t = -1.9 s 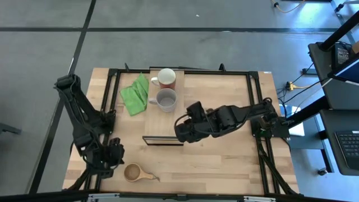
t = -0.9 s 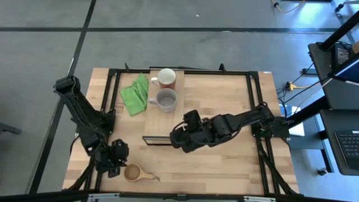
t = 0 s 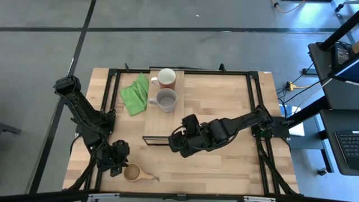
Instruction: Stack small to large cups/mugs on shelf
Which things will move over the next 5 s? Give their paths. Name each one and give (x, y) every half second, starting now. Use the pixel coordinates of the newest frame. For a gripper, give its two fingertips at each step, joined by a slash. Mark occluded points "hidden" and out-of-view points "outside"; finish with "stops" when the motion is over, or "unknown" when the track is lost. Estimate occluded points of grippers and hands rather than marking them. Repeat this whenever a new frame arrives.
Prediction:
wooden cup with handle: (136, 173) (134, 173) (128, 170) (133, 166) (132, 165) (132, 165) (132, 165) (133, 164) (134, 162) stops
robot's left gripper: (128, 162)/(128, 166) (128, 161)/(128, 165) (132, 158)/(132, 161) (140, 156)/(140, 160) (131, 165)/(130, 169) (124, 167)/(124, 167) (121, 175)/(121, 175) (126, 162)/(126, 162) (128, 150)/(128, 150) (125, 156)/(125, 156) (118, 173)/(118, 174)

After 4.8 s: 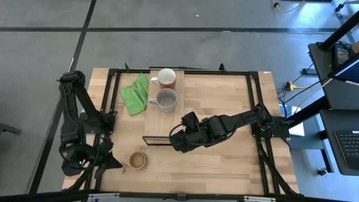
wooden cup with handle: (134, 160) (134, 160) (134, 160) (134, 160) (134, 160) (134, 160) (134, 160) (134, 160) (135, 160) (133, 157) (131, 154)
robot's left gripper: (122, 167)/(122, 167) (113, 184)/(113, 184) (117, 182)/(116, 182) (124, 177)/(124, 178) (133, 164)/(133, 168) (131, 153)/(132, 157) (134, 150)/(134, 156) (135, 150)/(136, 156) (137, 152)/(137, 157) (136, 154)/(136, 155) (132, 149)/(133, 149)

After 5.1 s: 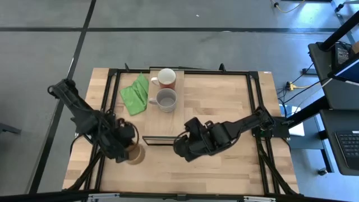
wooden cup with handle: (131, 153) (141, 143) (151, 134) (162, 124) (163, 124) (165, 123) stops
robot's left gripper: (133, 144)/(133, 144) (146, 115)/(147, 115) (158, 116)/(159, 117) (163, 114)/(163, 115) (165, 113)/(165, 113) (166, 115)/(166, 116) (166, 113)/(167, 116) (167, 117)/(167, 120) (145, 108)/(146, 111) (136, 118)/(138, 120) (136, 119)/(137, 121)
robot's right gripper: (183, 138)/(190, 133) (188, 139)/(195, 136) (190, 134)/(198, 130) (190, 134)/(197, 131) (190, 134)/(197, 131) (190, 134)/(197, 131) (190, 135)/(198, 132) (190, 136)/(198, 132) (189, 134)/(197, 131) (191, 127)/(191, 127) (187, 125)/(187, 125)

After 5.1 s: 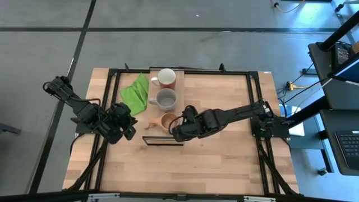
robot's left gripper: (136, 119)/(137, 121) (136, 119)/(138, 121) (136, 118)/(138, 120) (139, 119)/(140, 121) (137, 113)/(137, 115) (112, 158)/(108, 161) (120, 111)/(117, 114) (104, 105)/(101, 108) (120, 106)/(118, 108) (127, 108)/(126, 110) (132, 110)/(130, 113)
robot's right gripper: (187, 126)/(187, 126) (182, 124)/(182, 124) (177, 124)/(177, 123) (180, 120)/(180, 120) (166, 115)/(166, 115) (149, 156)/(149, 156) (156, 110)/(156, 110) (161, 120)/(161, 120) (192, 112)/(192, 111) (195, 108)/(195, 108) (194, 106)/(194, 105)

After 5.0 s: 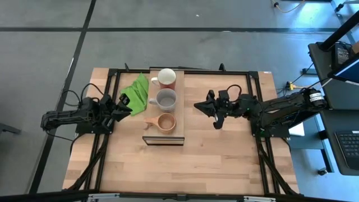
robot's left gripper: (132, 110)/(130, 113) (132, 111)/(131, 113) (133, 112)/(132, 114) (134, 111)/(132, 113) (135, 110)/(133, 112) (136, 110)/(134, 112) (136, 110)/(134, 112) (139, 113)/(138, 115) stops
robot's right gripper: (194, 106)/(194, 105) (202, 108)/(202, 108) (217, 105)/(216, 105) (233, 96)/(233, 96) (231, 97)/(231, 97) (229, 100)/(229, 100) (231, 101)/(231, 101) (227, 103)/(227, 103) (224, 108)/(224, 107) stops

